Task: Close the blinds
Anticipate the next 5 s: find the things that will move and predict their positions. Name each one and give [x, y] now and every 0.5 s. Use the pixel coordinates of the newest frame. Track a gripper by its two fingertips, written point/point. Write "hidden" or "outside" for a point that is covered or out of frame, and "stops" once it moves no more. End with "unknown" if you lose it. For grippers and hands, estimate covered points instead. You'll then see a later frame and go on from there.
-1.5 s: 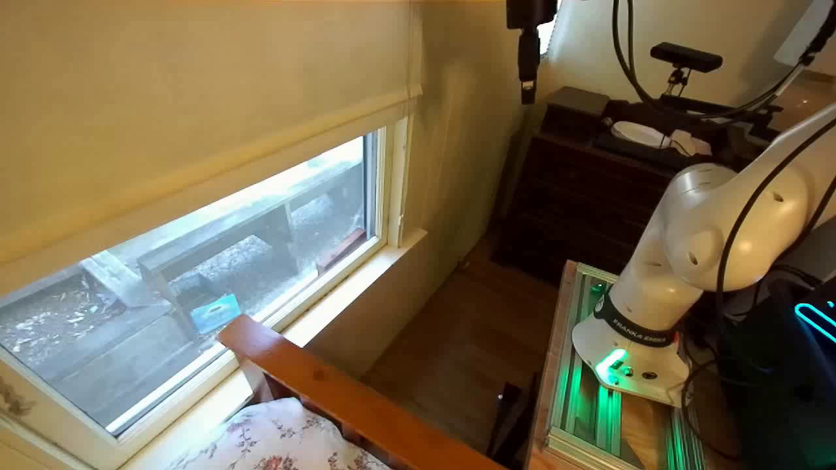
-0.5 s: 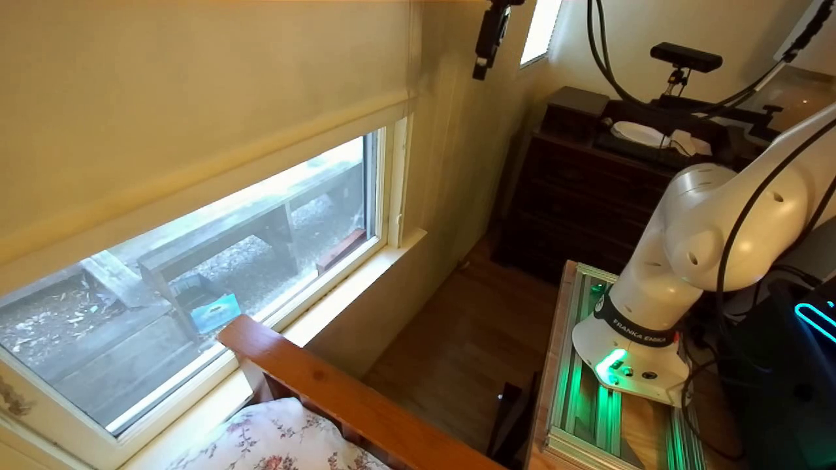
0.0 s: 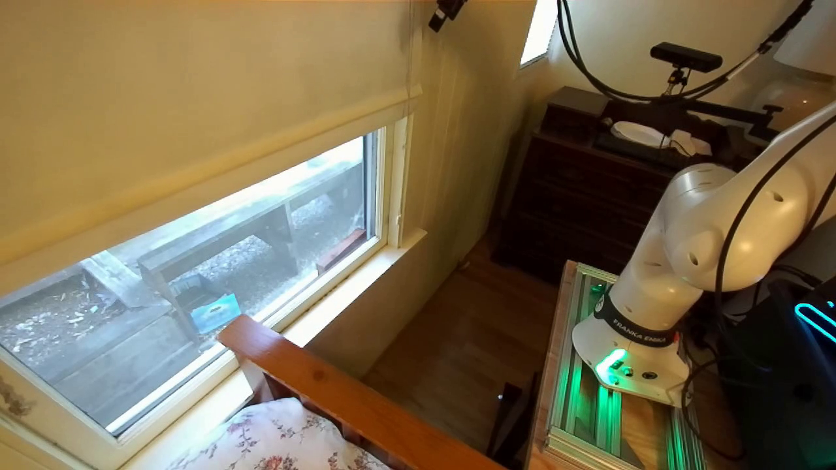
cream roman blind: [183, 107] [183, 107] [183, 107] [183, 107] [183, 107] [183, 107] [183, 105] [183, 103] [184, 96] [183, 113] [184, 137]
pull cord with tassel: [408, 115] [408, 115] [408, 115] [407, 115] [405, 115] [400, 116] [371, 127] [317, 152] [300, 142] [308, 134] [347, 104]
black robot gripper: [432, 30]/[449, 18] [422, 23]/[441, 14] [412, 15]/[433, 10] [401, 14]/[421, 10] [403, 10]/[411, 9] [402, 8]/[405, 8] [389, 10]/[392, 10] outside outside outside outside

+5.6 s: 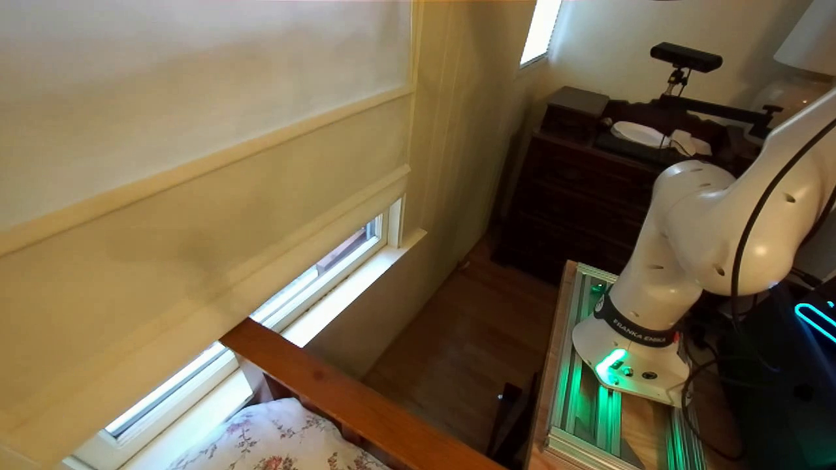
pull cord with tassel: [421, 4] [430, 17] [399, 21] [405, 21] [404, 22] [404, 22] [386, 22] [368, 21] [345, 21] [322, 29] [315, 26]

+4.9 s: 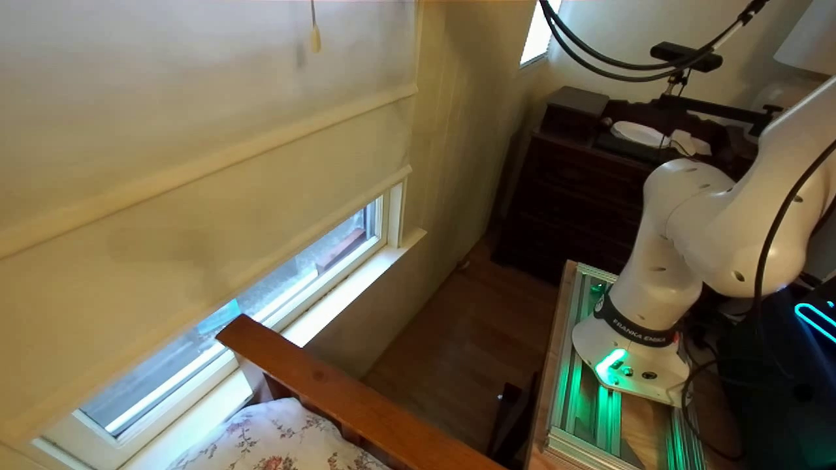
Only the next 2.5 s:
cream roman blind: [183, 168] [185, 189] [186, 189] [187, 202] stops

